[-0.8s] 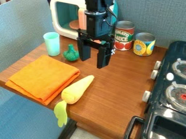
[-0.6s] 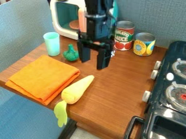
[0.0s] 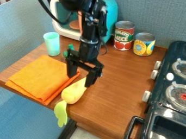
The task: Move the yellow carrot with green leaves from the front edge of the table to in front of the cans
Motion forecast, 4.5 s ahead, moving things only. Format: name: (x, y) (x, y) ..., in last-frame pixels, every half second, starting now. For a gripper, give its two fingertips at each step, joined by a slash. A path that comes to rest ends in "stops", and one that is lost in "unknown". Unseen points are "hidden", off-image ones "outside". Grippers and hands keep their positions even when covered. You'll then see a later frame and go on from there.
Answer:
yellow plush carrot with green leaves: (73, 96) (72, 96) (76, 95) (93, 85) (111, 75) (123, 69) (126, 67) (123, 67) (121, 67) (121, 67)
black robot gripper: (72, 76)/(89, 86) (71, 86)/(87, 95) (78, 84)/(90, 90) (90, 72)/(102, 73) (102, 65)/(113, 61) (111, 62)/(119, 56) (114, 64)/(121, 57) (105, 66)/(116, 58) (98, 63)/(113, 54) (92, 53)/(111, 46)

